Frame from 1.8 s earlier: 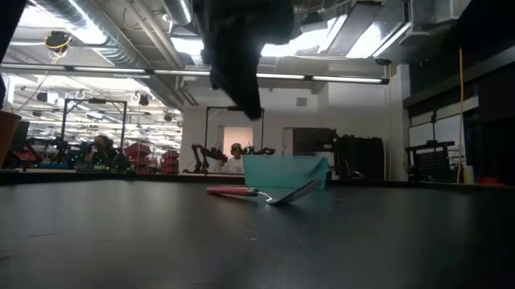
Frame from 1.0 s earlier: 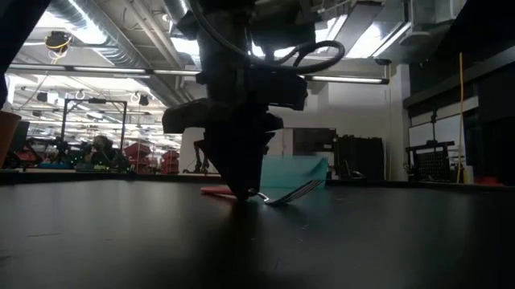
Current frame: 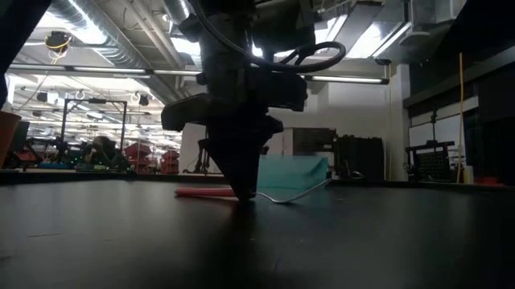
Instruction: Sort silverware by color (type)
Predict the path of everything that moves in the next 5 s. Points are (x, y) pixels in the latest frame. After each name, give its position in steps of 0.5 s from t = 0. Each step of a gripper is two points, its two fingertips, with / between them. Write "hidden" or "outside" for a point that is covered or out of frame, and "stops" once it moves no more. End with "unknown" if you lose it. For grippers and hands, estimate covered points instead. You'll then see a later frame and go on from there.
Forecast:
fork with red handle: (249, 193) (241, 151) (195, 99) (135, 83) (84, 95) (32, 107) hidden hidden hidden hidden hidden
left gripper: (244, 201)/(249, 197) (240, 158)/(244, 155) (197, 106)/(201, 104) outside outside outside outside outside outside outside outside
right gripper: outside outside outside outside outside (426, 44)/(430, 47) (427, 41)/(431, 43) (429, 35)/(432, 38) (430, 29)/(434, 32) (387, 16)/(390, 19) outside

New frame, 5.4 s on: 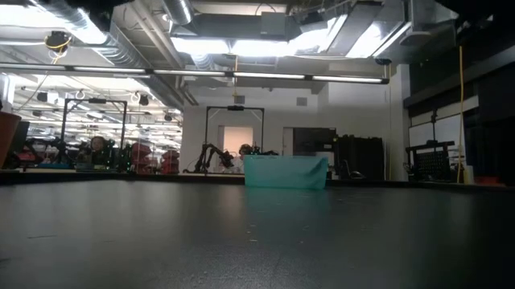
right gripper: outside outside outside (418, 67)/(419, 71) (415, 59)/(417, 63) (404, 68)/(405, 71) (398, 82)/(398, 85) stops

